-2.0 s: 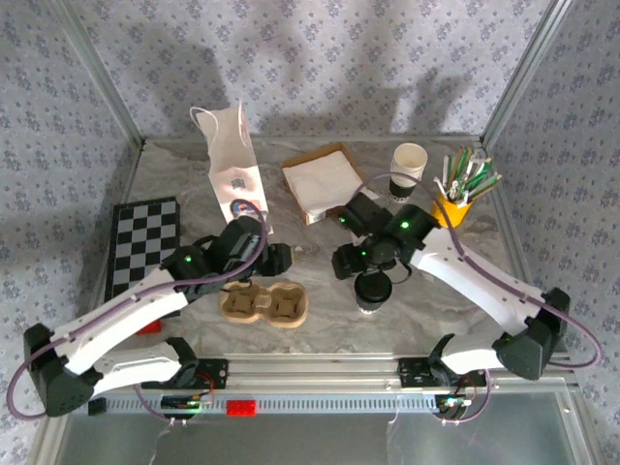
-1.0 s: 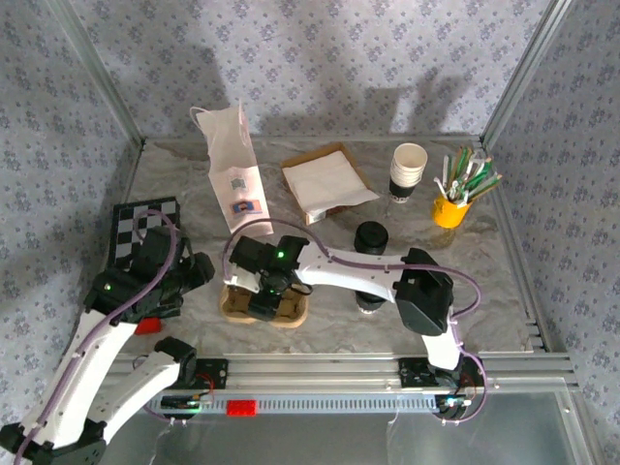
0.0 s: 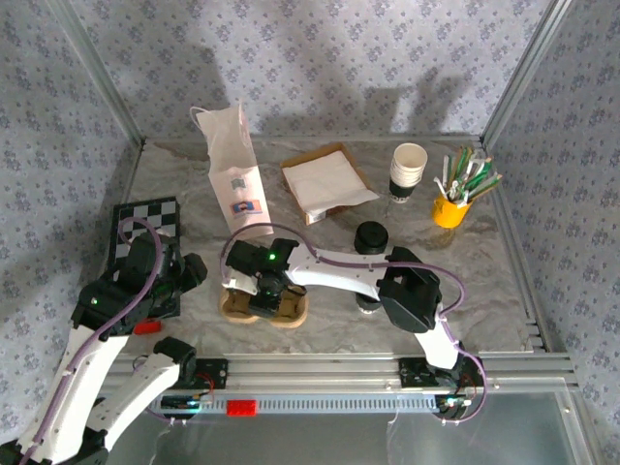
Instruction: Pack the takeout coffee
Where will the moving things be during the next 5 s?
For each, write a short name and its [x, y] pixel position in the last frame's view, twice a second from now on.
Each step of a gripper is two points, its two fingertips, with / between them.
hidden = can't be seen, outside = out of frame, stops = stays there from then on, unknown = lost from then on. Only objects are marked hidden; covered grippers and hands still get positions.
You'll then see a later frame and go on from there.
white paper bag: [235, 174] [235, 174] [235, 174] [235, 174] [235, 174] [235, 174] [235, 174] [235, 174] [235, 174] [249, 170] [267, 183]
brown pulp cup carrier: [264, 302] [264, 301] [268, 299] [272, 297] [271, 301] [275, 298] [296, 273] [318, 248] [323, 237] [331, 234] [355, 233]
robot's left gripper: [177, 276]/[197, 266] [177, 276]/[197, 266] [175, 275]/[195, 265] [175, 276]/[196, 265] [175, 276]/[195, 265] [175, 276]/[195, 265] [168, 239]/[192, 229] [184, 170]/[214, 164] [200, 152]/[221, 146] [216, 149]/[216, 149] [237, 158]/[237, 158]
robot's right gripper: [262, 310]/[267, 293] [263, 306]/[267, 294] [266, 294]/[272, 284] [268, 298]/[276, 288] [265, 304]/[277, 290] [268, 302]/[276, 292] [277, 285]/[286, 276] [308, 251]/[320, 246] [315, 239]/[327, 236] [322, 237]/[333, 233] [349, 233]/[361, 231]

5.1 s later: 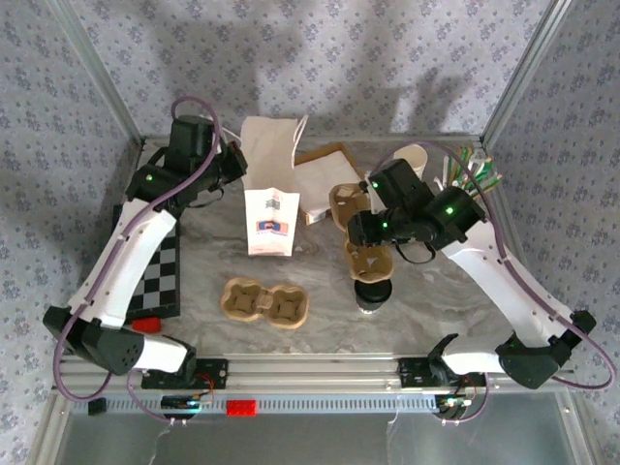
white paper bag: [270, 186] [281, 199] [278, 203] [278, 203] [281, 203] [288, 210] [295, 216] [299, 220] stops
brown pulp cup carrier: [360, 232] [369, 232] [373, 230] [360, 205] [325, 196] [313, 184] [301, 173] [294, 168] [296, 171] [295, 175] [294, 179]
robot's left gripper: [239, 161]/[240, 161] [248, 179]/[248, 179] [246, 188]/[260, 179] [237, 191]/[259, 181] [251, 188]/[258, 186] [257, 192]/[257, 192] [269, 199]/[269, 199] [274, 205]/[274, 205] [263, 206]/[272, 200] [239, 197]/[250, 189] [220, 176]/[237, 159]
robot's right gripper: [353, 233]/[366, 232] [361, 233]/[374, 232] [365, 230]/[378, 229] [353, 207]/[366, 207] [318, 196]/[331, 195] [287, 185]/[300, 185] [290, 171]/[302, 172] [285, 168]/[297, 169] [290, 172]/[303, 171] [288, 177]/[301, 175] [287, 181]/[299, 178]

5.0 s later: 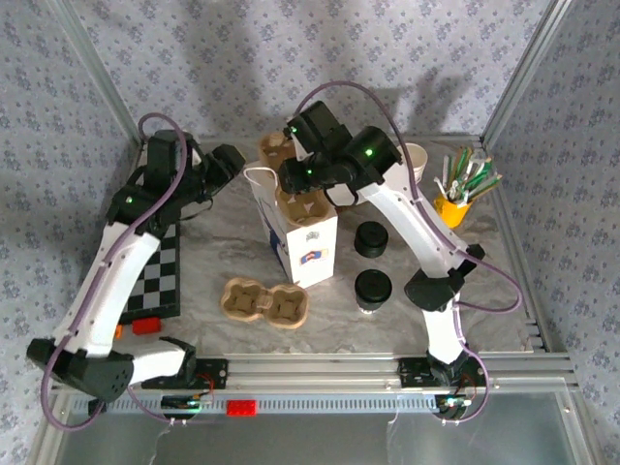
brown pulp cup carrier: [294, 179] [295, 183] [296, 187] [296, 191] stops
robot's left gripper: [220, 175]/[237, 159] [235, 176]/[250, 162] [244, 173]/[252, 166] [242, 172]/[250, 166] [240, 172]/[249, 166] [238, 173]/[246, 167] [237, 173]/[246, 168] [238, 174]/[247, 170] [239, 176]/[251, 168] [241, 177]/[255, 169] [242, 180]/[254, 173]
robot's right gripper: [287, 181]/[299, 178] [289, 188]/[301, 184] [288, 191]/[299, 187] [289, 194]/[300, 189] [289, 204]/[300, 198] [294, 195]/[305, 190] [296, 193]/[307, 187] [297, 190]/[308, 184] [292, 192]/[303, 186] [290, 189]/[301, 183] [284, 187]/[294, 180]

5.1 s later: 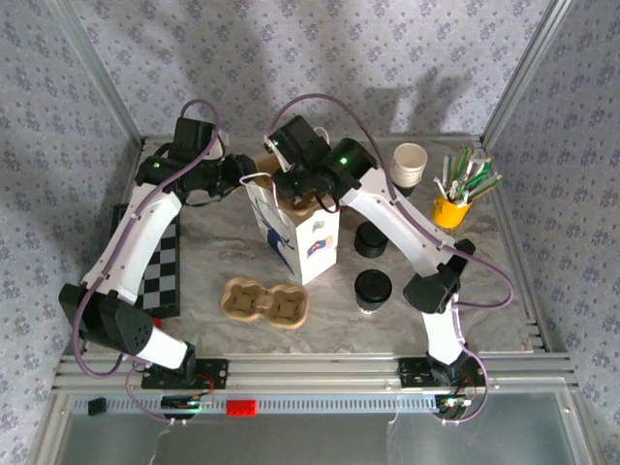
brown pulp cup carrier: [294, 194] [295, 214] [295, 224] [295, 227] [295, 227] [295, 227] [295, 227] [295, 227] [295, 227] [295, 227] hidden
robot's left gripper: [242, 182]/[254, 174] [242, 183]/[254, 175] [241, 183]/[254, 175] [240, 183]/[254, 173] [233, 179]/[249, 169] [237, 185]/[253, 175] [245, 176]/[259, 170] [240, 174]/[258, 165] [217, 177]/[239, 164] [253, 204]/[279, 196] [254, 201]/[284, 193]
robot's right gripper: [282, 183]/[293, 177] [282, 198]/[293, 192] [279, 191]/[294, 182] [280, 193]/[298, 182] [286, 204]/[304, 194] [288, 208]/[306, 198] [285, 211]/[305, 201] [284, 208]/[307, 198] [291, 200]/[316, 190] [326, 203]/[354, 194] [374, 261]/[409, 257]

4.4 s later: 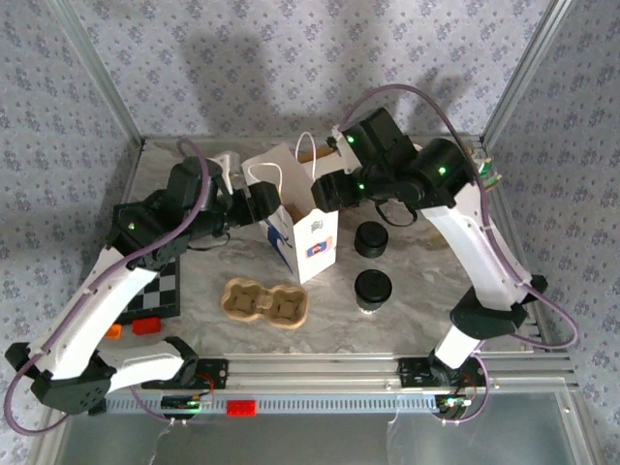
robot's left gripper: [249, 204]/[274, 194] [254, 202]/[284, 194] [259, 208]/[291, 201] [278, 210]/[296, 207] [283, 207]/[288, 207] [277, 208]/[282, 208] [267, 212]/[283, 211] [261, 212]/[278, 211] [258, 213]/[275, 211] [254, 212]/[273, 210] [252, 212]/[272, 209]
robot's right gripper: [319, 196]/[346, 187] [369, 254]/[402, 247] [368, 279]/[405, 281] [370, 281]/[407, 285] [363, 277]/[396, 286] [359, 279]/[392, 290] [360, 281]/[390, 291] [356, 282]/[384, 286] [352, 285]/[383, 281] [345, 283]/[381, 280] [346, 285]/[381, 283]

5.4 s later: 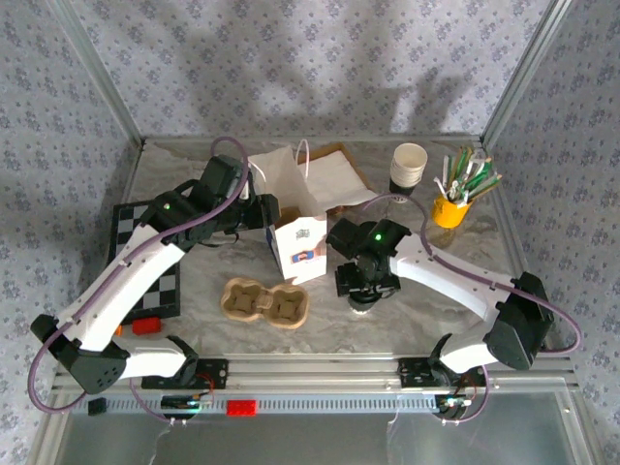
white paper bag: [289, 214] [289, 214] [289, 214] [289, 214] [289, 214] [287, 214] [294, 214] [310, 224] [326, 233] [335, 240] [334, 241]
brown pulp cup carrier: [294, 230] [294, 230] [294, 230] [294, 230] [294, 230] [292, 230] [295, 230] [311, 242] [326, 253] [335, 261] [334, 261]
coffee cup with black lid: [364, 292] [364, 292] [364, 292] [365, 291] [366, 291] [371, 289] [379, 286] [388, 284] [398, 282] [403, 273] [399, 253]
robot's left gripper: [252, 212]/[272, 209] [251, 211]/[271, 208] [251, 211]/[271, 208] [250, 211]/[271, 208] [250, 212]/[272, 208] [258, 211]/[268, 209] [281, 213]/[281, 213] [305, 219]/[305, 219] [316, 227]/[316, 227] [303, 230]/[317, 228] [305, 227]/[313, 227]
robot's right gripper: [348, 290]/[382, 287] [350, 290]/[382, 286] [350, 287]/[384, 283] [352, 284]/[385, 284] [353, 284]/[382, 284] [360, 283]/[386, 280] [370, 280]/[395, 276] [384, 276]/[411, 273] [396, 276]/[423, 274] [399, 269]/[426, 267] [396, 249]/[423, 247]

